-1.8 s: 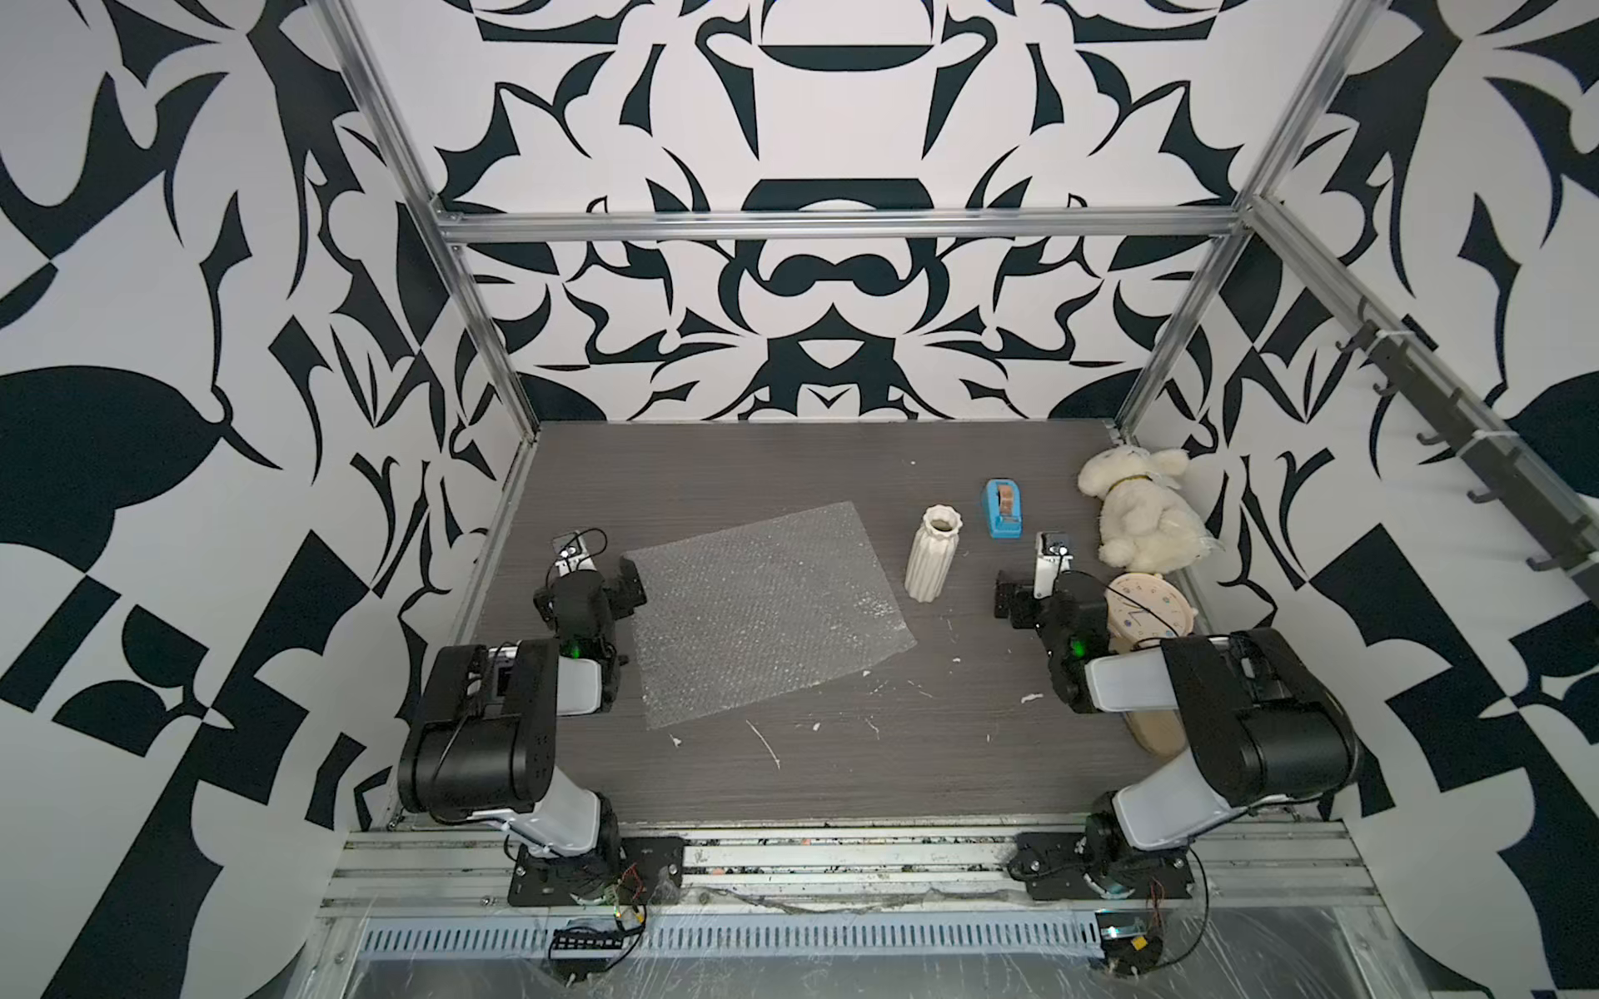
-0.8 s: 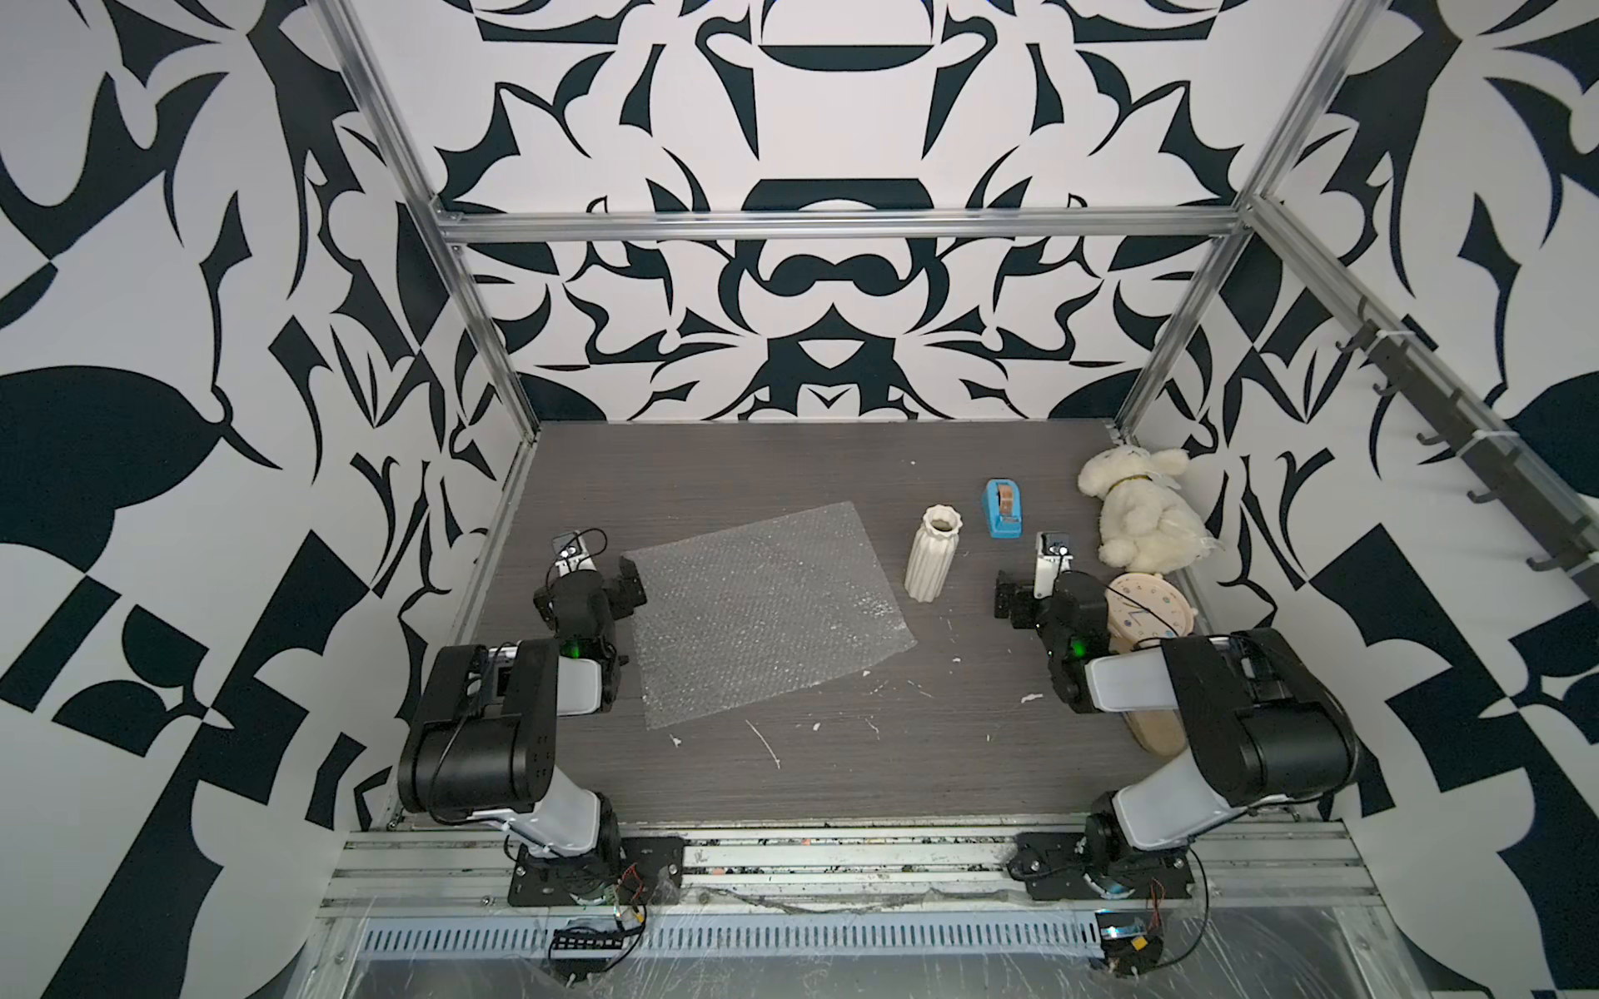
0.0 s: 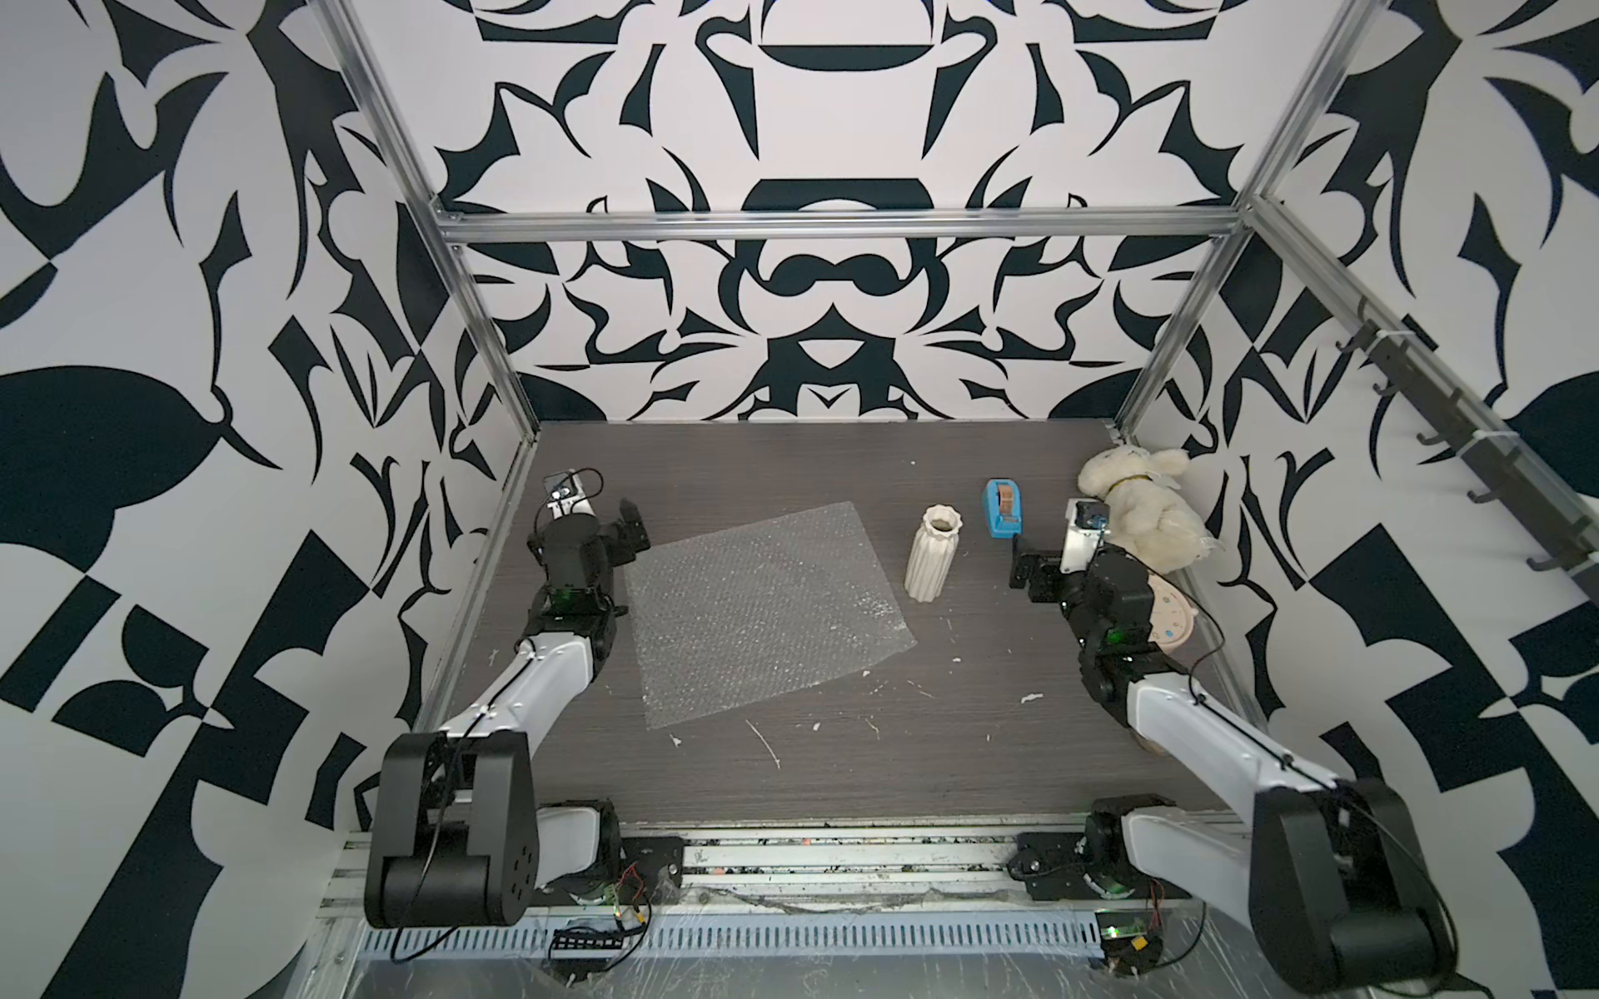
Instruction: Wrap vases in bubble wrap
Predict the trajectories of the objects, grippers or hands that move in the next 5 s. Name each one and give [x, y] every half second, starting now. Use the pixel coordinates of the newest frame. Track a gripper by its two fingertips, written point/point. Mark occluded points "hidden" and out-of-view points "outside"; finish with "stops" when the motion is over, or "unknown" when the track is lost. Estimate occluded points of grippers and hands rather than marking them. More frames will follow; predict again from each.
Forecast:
white ribbed vase: [932, 554] [932, 554] [932, 554] [932, 554] [932, 553] [933, 538] [888, 544] [843, 569] [846, 592] [831, 606] [795, 615]
clear bubble wrap sheet: [762, 612] [762, 612] [762, 612] [762, 612] [762, 612] [762, 612] [762, 612] [771, 615] [793, 624] [809, 628] [816, 629]
robot's left gripper: [559, 520]/[624, 501] [605, 553]/[663, 530] [618, 555]/[673, 530] [626, 573]/[680, 548] [625, 579]/[680, 554] [621, 593]/[677, 567] [592, 640]/[638, 594] [612, 653]/[654, 605] [620, 651]/[660, 602] [632, 661]/[667, 610] [644, 662]/[676, 611]
robot's right gripper: [1017, 537]/[1082, 538] [973, 575]/[1025, 562] [925, 592]/[972, 565] [909, 564]/[953, 537] [910, 551]/[937, 533] [917, 549]/[942, 534] [885, 507]/[909, 499] [782, 574]/[807, 568] [803, 589]/[829, 588] [831, 602]/[860, 597] [755, 601]/[785, 598]

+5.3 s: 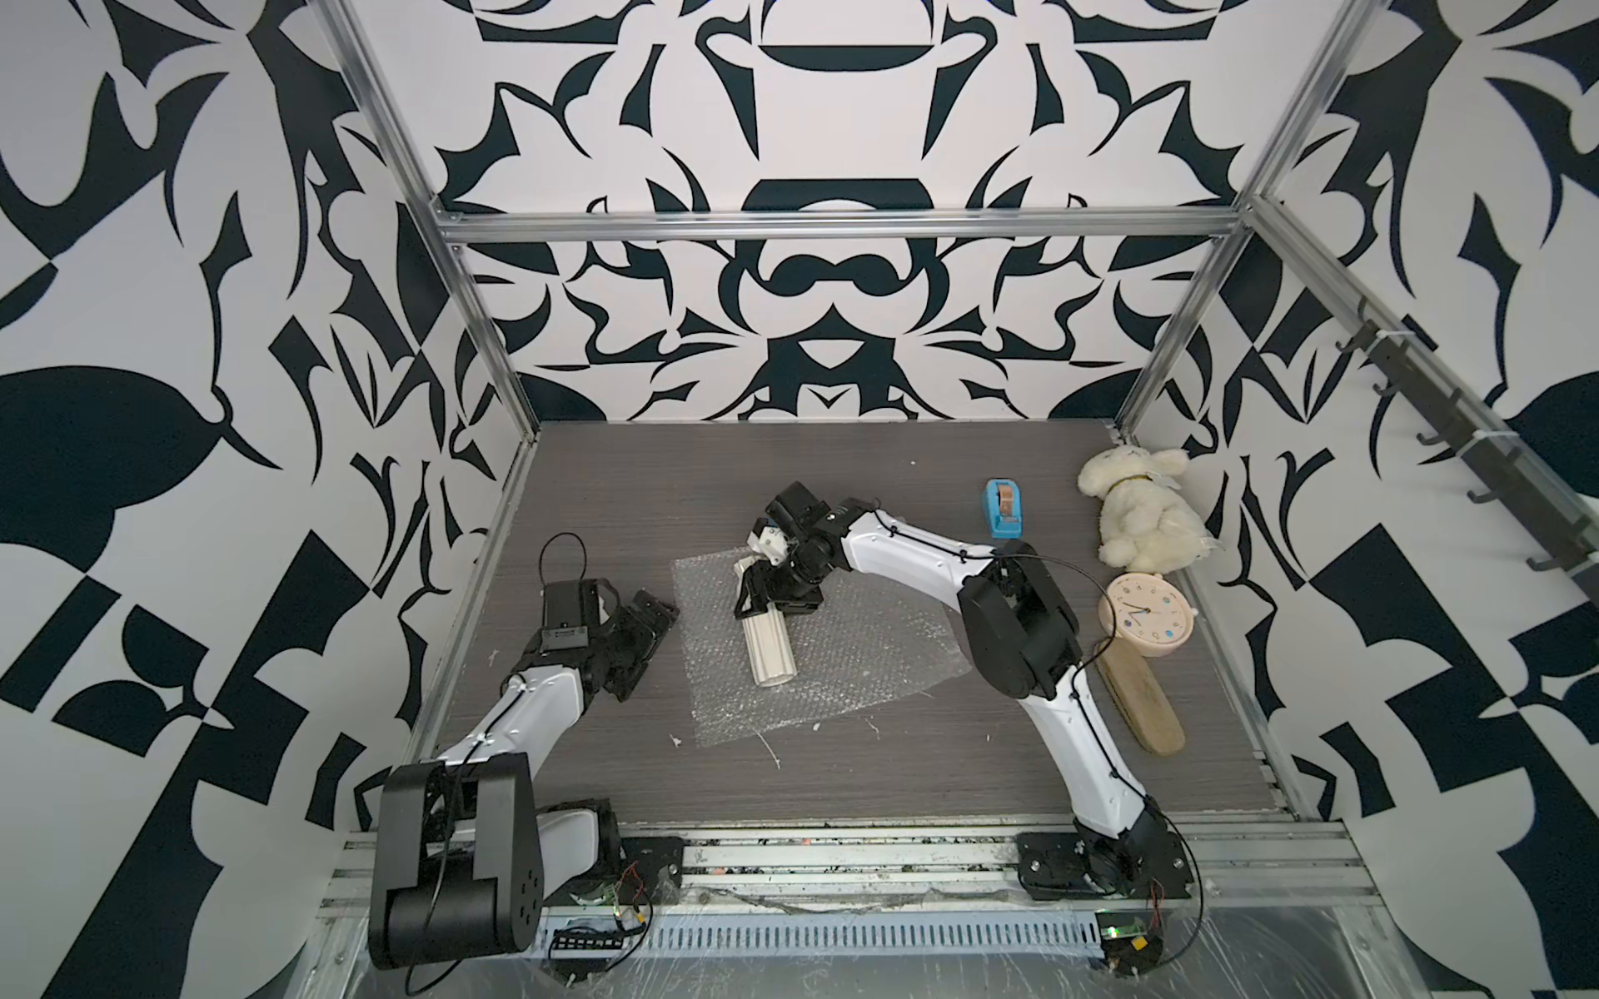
white ribbed vase: [764, 624] [742, 624] [735, 627] [733, 627] [732, 627] [742, 627] stops
robot's right gripper: [736, 615]/[767, 615] [716, 612]/[748, 614] [708, 616]/[738, 623] [712, 617]/[744, 621] [704, 617]/[756, 618] [708, 625]/[760, 618] [715, 626]/[761, 618] stops

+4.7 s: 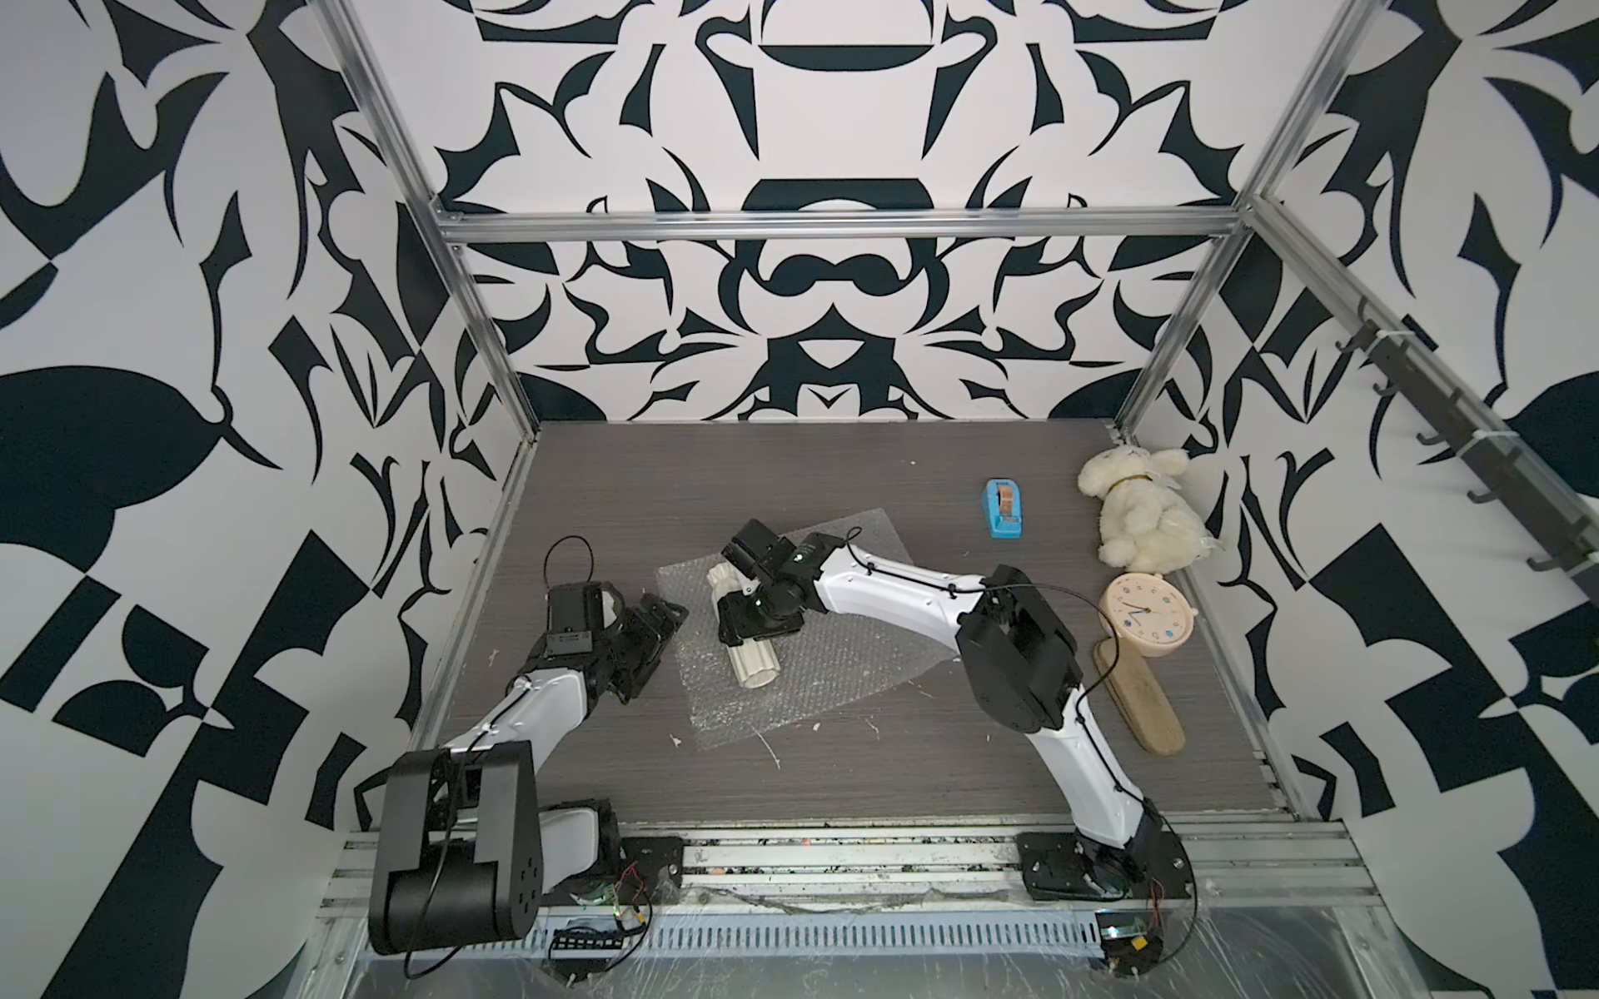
robot's left gripper: [658, 659]/[686, 612] [661, 660]/[687, 617] [674, 653]/[694, 618] [687, 648]/[692, 638] [715, 624]/[717, 620] [728, 610]/[738, 595] [744, 605]/[754, 589] [754, 599]/[764, 583] [751, 595]/[770, 568] [704, 597]/[734, 560] [726, 626]/[754, 591]
robot's right gripper: [721, 637]/[757, 629] [724, 635]/[760, 628] [722, 635]/[764, 627] [733, 624]/[776, 615] [746, 630]/[789, 617] [739, 637]/[783, 619] [746, 644]/[798, 625] [745, 641]/[792, 629] [774, 646]/[811, 638] [777, 643]/[812, 637] [787, 639]/[822, 636]

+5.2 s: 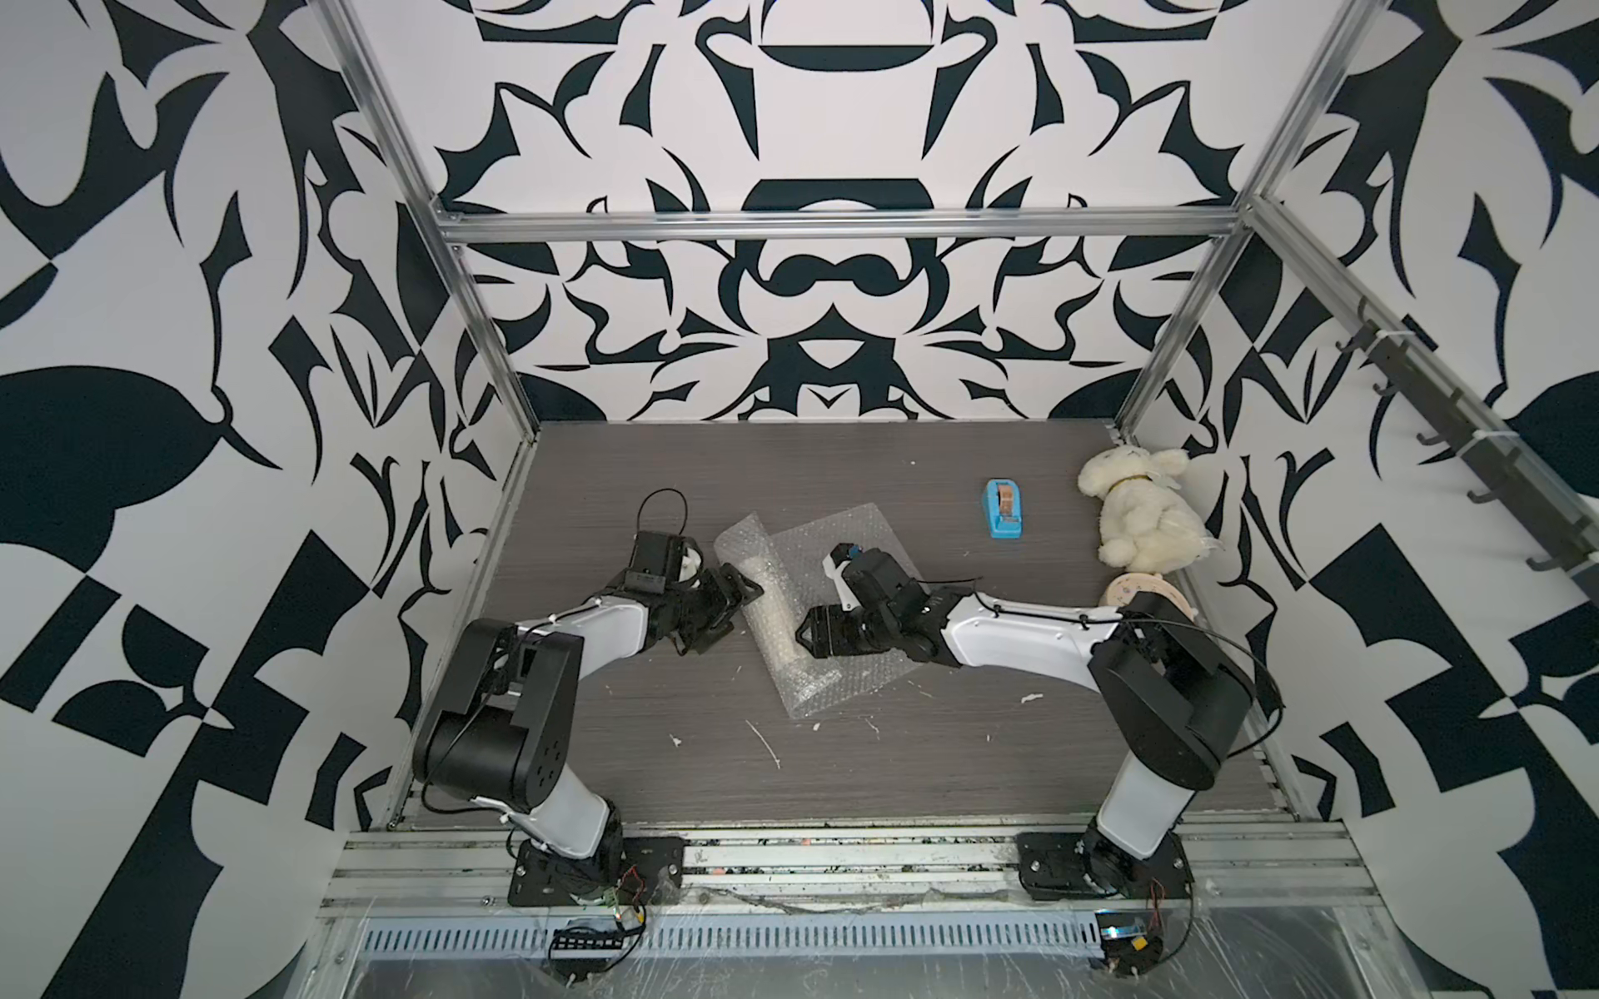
white ribbed vase: [780, 617] [792, 614] [792, 614] [787, 614] [787, 609] [797, 604] [804, 603] [812, 607] [809, 607] stops
robot's left gripper: [733, 625]/[762, 591] [753, 611]/[784, 584] [755, 611]/[786, 585] [757, 615]/[785, 586] [752, 595]/[779, 560] [752, 616]/[779, 582] [776, 614]/[801, 586] [780, 609]/[807, 583] [781, 611]/[807, 585] [774, 616]/[799, 590] [756, 615]/[783, 586]
robot's right gripper: [798, 636]/[833, 633] [830, 617]/[871, 609] [784, 632]/[834, 607] [772, 646]/[816, 622] [784, 639]/[816, 627] [795, 633]/[820, 630] [801, 634]/[833, 629] [844, 614]/[890, 599] [805, 626]/[853, 601] [785, 646]/[826, 622] [797, 638]/[829, 625]

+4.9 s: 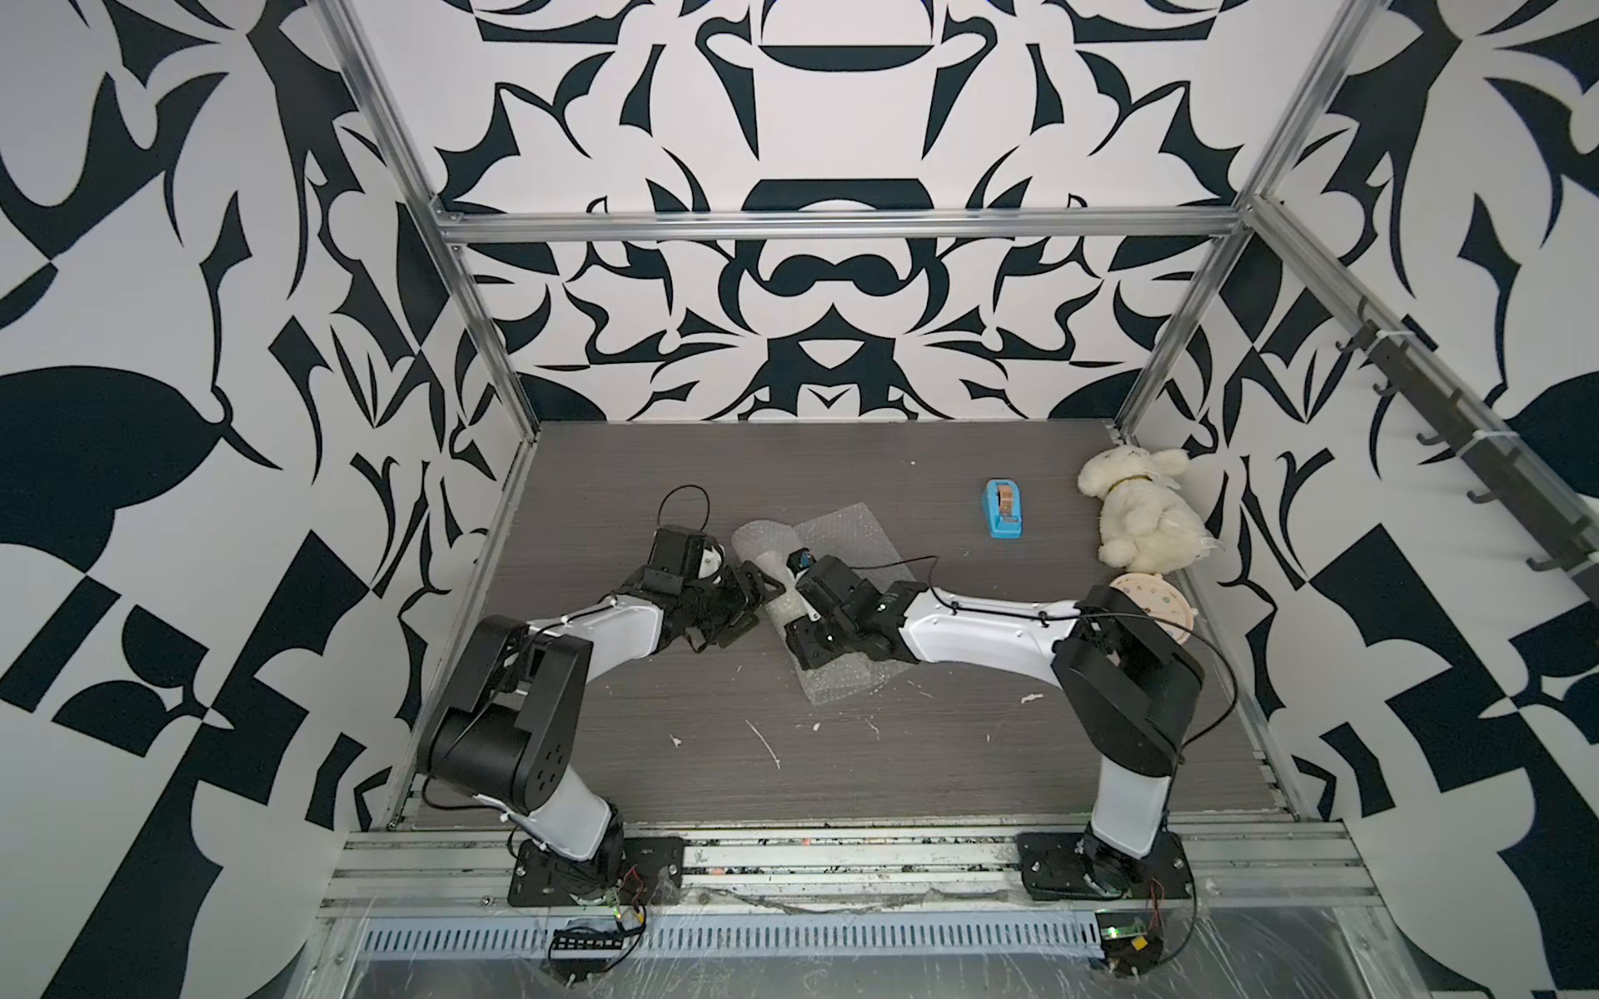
white ribbed vase: [795, 607] [813, 601] [825, 599] [831, 597] [841, 595] [843, 593] [847, 592] [853, 592] stops
clear bubble wrap sheet: [837, 602] [849, 600] [860, 599] [868, 599] [874, 597] stops
robot's left gripper: [758, 619]/[785, 589] [759, 614]/[786, 584] [785, 622]/[812, 592] [796, 615]/[823, 587] [816, 605]/[847, 579] [825, 604]/[857, 578] [808, 589]/[840, 560] [808, 606]/[840, 580] [820, 600]/[852, 576] stops
robot's right gripper: [792, 640]/[824, 624] [818, 627]/[842, 626] [824, 624]/[844, 629] [849, 614]/[886, 614] [849, 616]/[891, 607] [843, 626]/[878, 618] [852, 621]/[880, 622] [856, 620]/[878, 626] [869, 621]/[899, 625] [921, 604]/[953, 610] [910, 598]/[923, 602]

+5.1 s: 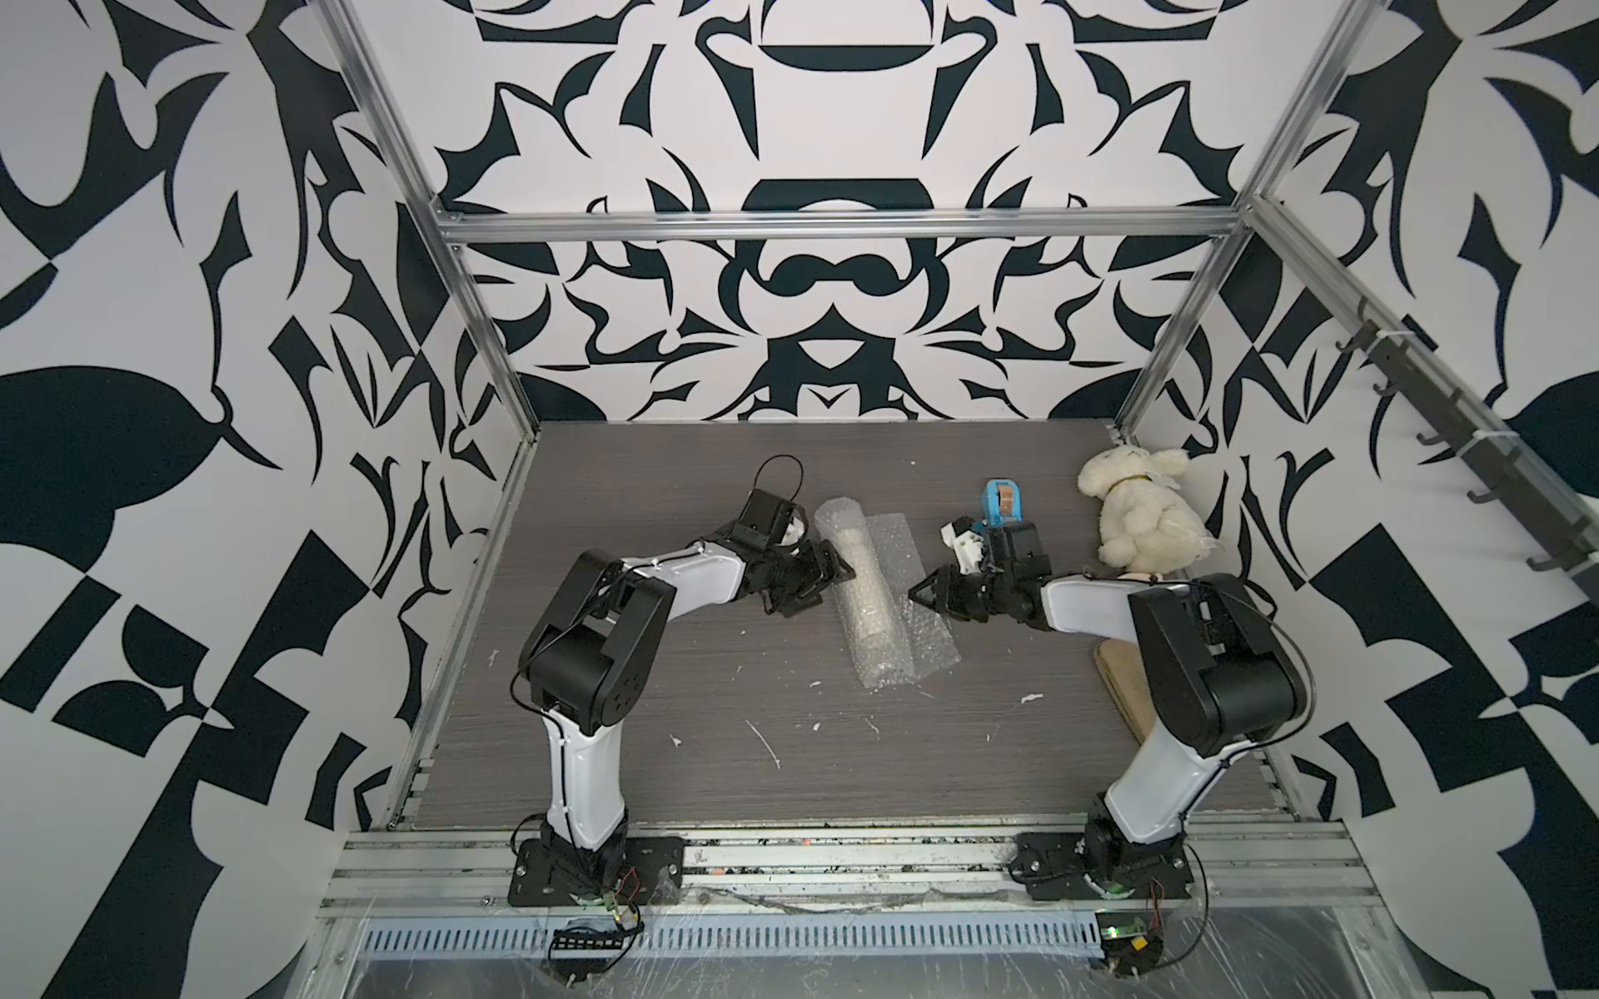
robot's left gripper: [823, 599]/[855, 576] [828, 594]/[860, 570] [837, 578]/[870, 555] [844, 580]/[881, 553] stops
robot's right gripper: [909, 594]/[918, 597] [899, 584]/[903, 586] [877, 584]/[888, 587] [865, 582]/[875, 584] [862, 580]/[871, 583] [865, 580]/[876, 581] [913, 579]/[926, 581] [930, 597]/[943, 603] [898, 585]/[902, 587] [876, 586]/[883, 587] [873, 586]/[880, 586]

